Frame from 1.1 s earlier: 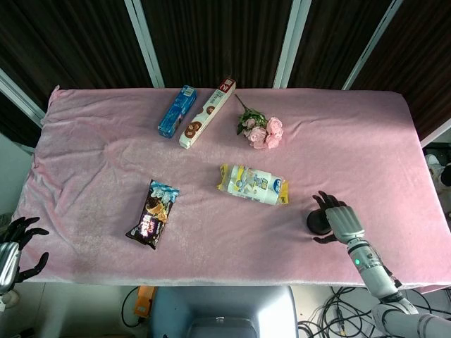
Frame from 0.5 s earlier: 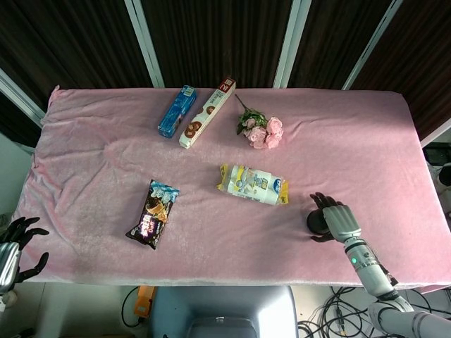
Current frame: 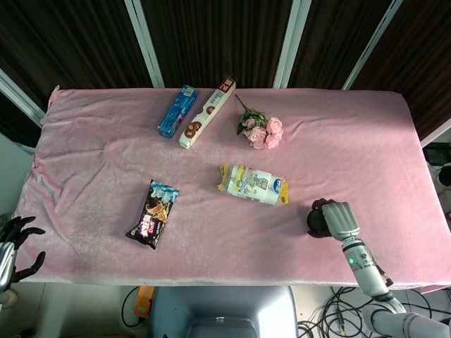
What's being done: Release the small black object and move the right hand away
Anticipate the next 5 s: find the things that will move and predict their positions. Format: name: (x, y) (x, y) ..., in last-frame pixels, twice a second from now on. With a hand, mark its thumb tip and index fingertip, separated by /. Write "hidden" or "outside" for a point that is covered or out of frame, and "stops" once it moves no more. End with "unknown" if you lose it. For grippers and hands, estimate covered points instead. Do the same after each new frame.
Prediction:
black dice cup: (320, 222) (316, 209) (328, 209) (335, 212) (321, 215) (323, 220) (326, 222) (327, 222) (328, 223) (332, 224) (343, 222)
black round tray with dice: (319, 223) (314, 210) (326, 209) (334, 212) (317, 215) (321, 220) (325, 223) (326, 223) (327, 224) stops
right robot hand: (308, 232)/(314, 207) (301, 221)/(309, 194) (312, 220)/(322, 193) (321, 223)/(330, 196) (304, 227)/(311, 199) (310, 230)/(316, 206) (314, 233)/(318, 203) (318, 234)/(320, 193) (320, 234)/(322, 205) (325, 232)/(328, 208) (336, 229)/(342, 210)

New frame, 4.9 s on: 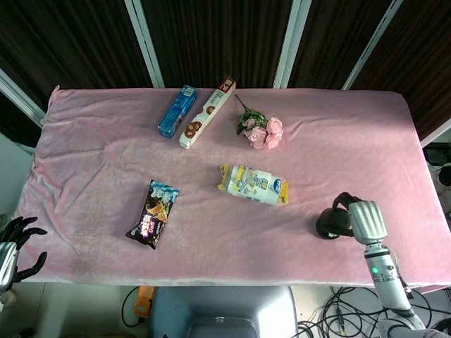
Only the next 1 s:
black dice cup: (335, 220) (374, 229) (366, 231)
right robot hand: (328, 227)/(334, 208) (368, 234)/(374, 216) (362, 243)/(366, 198)

